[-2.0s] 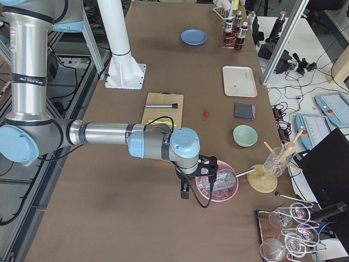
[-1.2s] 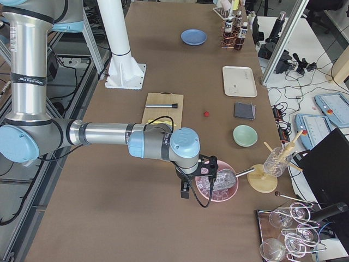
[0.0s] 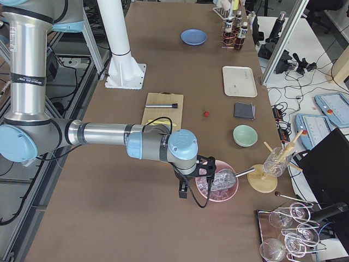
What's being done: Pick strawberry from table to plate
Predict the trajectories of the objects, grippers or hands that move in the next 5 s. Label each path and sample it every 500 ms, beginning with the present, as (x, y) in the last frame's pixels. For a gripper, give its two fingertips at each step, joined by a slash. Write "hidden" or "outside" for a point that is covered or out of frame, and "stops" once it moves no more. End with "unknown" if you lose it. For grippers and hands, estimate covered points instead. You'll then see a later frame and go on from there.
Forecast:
robot's left gripper: outside outside outside outside outside outside/(197, 2) (199, 8)/(197, 12) (198, 17)/(197, 20) (196, 27)/(195, 30) (196, 30)/(194, 34) (195, 33)/(194, 34)
robot's right gripper: (187, 172)/(185, 193) (187, 170)/(184, 191) (186, 169)/(184, 190) (187, 167)/(185, 188) (189, 164)/(187, 184) (193, 151)/(193, 170) (199, 140)/(199, 158) (201, 131)/(200, 148) (201, 126)/(200, 142) stops

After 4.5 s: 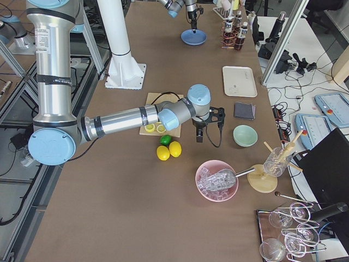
blue plate: (194, 37) (195, 35) (195, 32) (199, 31) (197, 43) (193, 59) (186, 70) (183, 77) stops
robot's left gripper: (196, 30)/(194, 34) (195, 33)/(194, 34) (195, 30)/(195, 30) (200, 25)/(200, 25) (197, 37)/(197, 37) (191, 54)/(191, 54) (183, 67)/(183, 67) (182, 69)/(182, 69) (183, 68)/(183, 68) (183, 64)/(184, 67) (184, 63)/(184, 66)
robot's right gripper: (201, 124)/(200, 140) (201, 124)/(200, 140) (201, 123)/(200, 139) (203, 118)/(203, 134) (205, 112)/(206, 126) (209, 104)/(208, 117) (211, 104)/(210, 117) (209, 104)/(208, 116) stops

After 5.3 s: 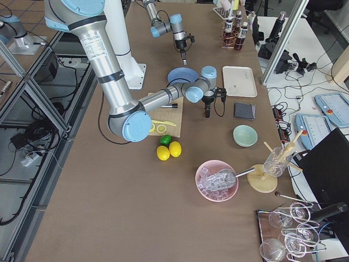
red strawberry: (206, 114) (208, 111) (210, 108) (211, 100) (203, 88) (195, 81) (190, 80) (185, 79) hidden hidden hidden
robot's left gripper: (184, 62)/(185, 65) (185, 62)/(185, 65) (186, 61)/(187, 64) (194, 52)/(194, 54) (204, 37)/(201, 42) (209, 25)/(206, 30) (207, 19)/(204, 24) (206, 17)/(203, 22) (206, 16)/(203, 21) (207, 9)/(204, 14) outside
robot's right gripper: (207, 107)/(207, 117) (207, 109)/(207, 118) (208, 111)/(208, 115) (212, 99)/(212, 103) (202, 84)/(202, 88) (191, 75)/(191, 78) (184, 74)/(184, 77) (183, 77)/(183, 80) (183, 76)/(183, 82) (188, 69)/(188, 79) (200, 89)/(202, 100)

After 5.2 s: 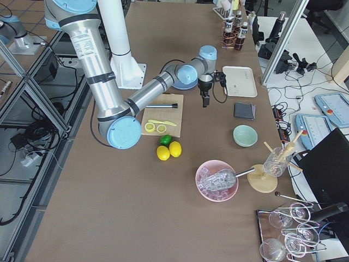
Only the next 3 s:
robot's right gripper: (203, 102)/(206, 114) (203, 142)/(205, 159) (200, 166)/(201, 186) (198, 170)/(198, 190) stops

